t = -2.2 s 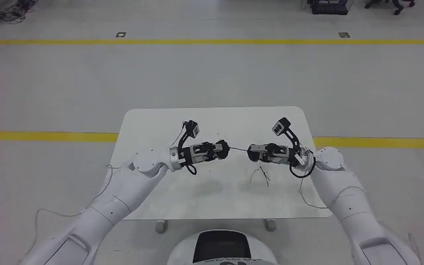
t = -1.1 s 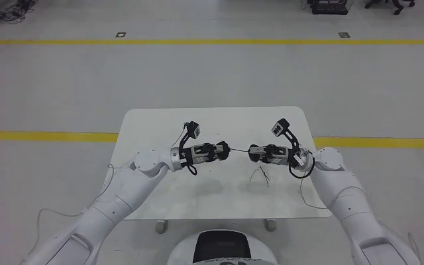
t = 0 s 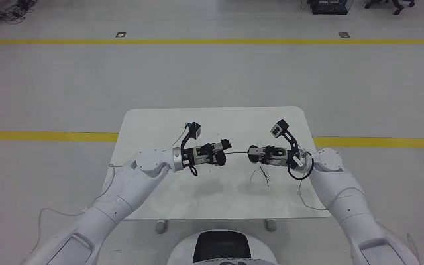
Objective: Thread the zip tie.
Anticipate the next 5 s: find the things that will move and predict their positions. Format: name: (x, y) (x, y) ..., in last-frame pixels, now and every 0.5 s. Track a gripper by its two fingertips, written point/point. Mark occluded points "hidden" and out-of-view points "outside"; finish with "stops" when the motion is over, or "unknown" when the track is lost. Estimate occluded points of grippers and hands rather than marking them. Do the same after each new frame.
black zip tie: (235, 153) (235, 152) (233, 155) (230, 156) (229, 157) stops
robot's left gripper: (224, 157)/(228, 144) (226, 159)/(227, 142) (229, 161)/(229, 142) (232, 165)/(230, 143) (233, 166)/(231, 144) (232, 165)/(230, 143) (233, 164)/(231, 143) (235, 164)/(234, 146) (236, 161)/(237, 150) (237, 160)/(237, 153) (237, 159)/(238, 155)
robot's right gripper: (247, 151)/(247, 151) (247, 150)/(247, 151) (245, 153)/(245, 154) (242, 154)/(242, 154) (240, 155)/(240, 155) (240, 155)/(240, 155) (240, 155)/(240, 155) (240, 156)/(240, 156) stops

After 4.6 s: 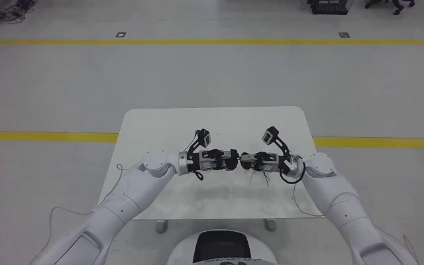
black zip tie: (227, 158) (227, 158) (227, 158) (227, 158) (227, 158) (227, 159) (226, 159) (223, 157) (220, 155) (217, 155) (215, 155)
robot's left gripper: (237, 160)/(237, 154) (237, 159)/(237, 156) (237, 159)/(238, 157) (237, 159)/(238, 157) (237, 158)/(237, 157) (237, 158)/(238, 158) (237, 159)/(237, 158) (235, 155)/(235, 155) (225, 150)/(225, 150) stops
robot's right gripper: (239, 158)/(239, 158) (239, 158)/(239, 158) (238, 157)/(238, 157) (238, 158)/(238, 158) (238, 158)/(238, 158) (238, 158)/(238, 158) (240, 154)/(238, 159) (255, 143)/(244, 162) (252, 142)/(259, 155) (245, 150)/(261, 158) (242, 157)/(271, 161)

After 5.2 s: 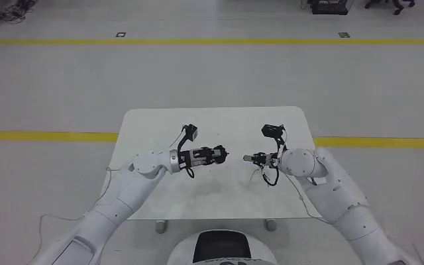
robot's right gripper: (242, 157)/(271, 161) (245, 161)/(277, 159) (244, 165)/(277, 163) (245, 169)/(276, 166) (250, 169)/(263, 169) (252, 173)/(262, 173) (252, 175)/(261, 175) (250, 174)/(260, 174) (251, 175)/(258, 175) (255, 175)/(255, 175) (256, 168)/(256, 168)

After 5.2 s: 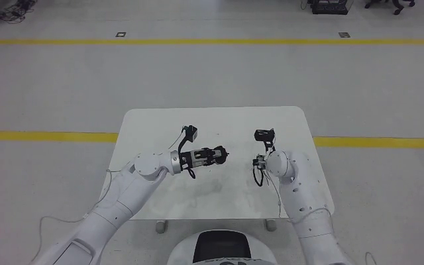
black zip tie: (255, 167) (252, 163) (248, 160) (245, 163) (240, 168) (239, 172) (242, 161) (242, 155) (242, 151) (241, 148) (241, 146)
robot's right gripper: (256, 162)/(256, 162) (253, 155)/(254, 155) (246, 157)/(246, 157) (243, 159)/(243, 159) (238, 165)/(238, 165) (236, 170)/(236, 170) (238, 157)/(238, 157) (241, 150)/(241, 150) (241, 148)/(241, 148) (240, 145)/(240, 145) (240, 144)/(240, 144)

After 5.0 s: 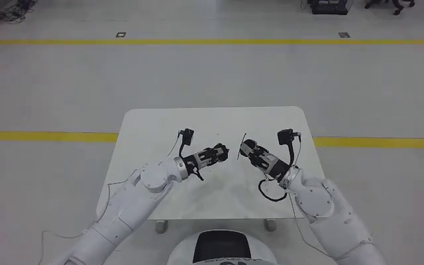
black zip tie: (241, 146) (242, 141) (240, 140) (237, 140) (236, 139) (234, 137) stops
robot's right gripper: (240, 144)/(240, 144) (242, 139)/(242, 139) (240, 138)/(240, 138) (237, 138)/(237, 138) (236, 137)/(236, 137) stops

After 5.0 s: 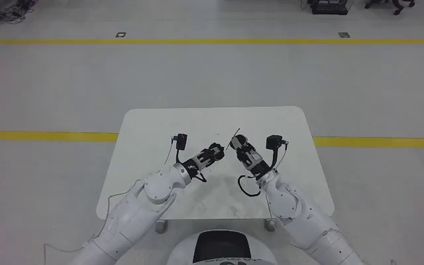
black zip tie: (232, 139) (232, 139) (232, 139) (232, 138) (232, 138) (232, 137) (235, 135) (236, 134) (236, 134) (237, 136) (241, 148)
robot's right gripper: (232, 137)/(232, 137) (232, 137)/(232, 137) (232, 137)/(232, 137) (232, 136)/(233, 136) (232, 136)/(232, 136) (231, 137)/(231, 137) (238, 132)/(238, 132) (236, 131)/(237, 131) (236, 131)/(237, 131) (236, 131)/(237, 131) (240, 144)/(240, 144)

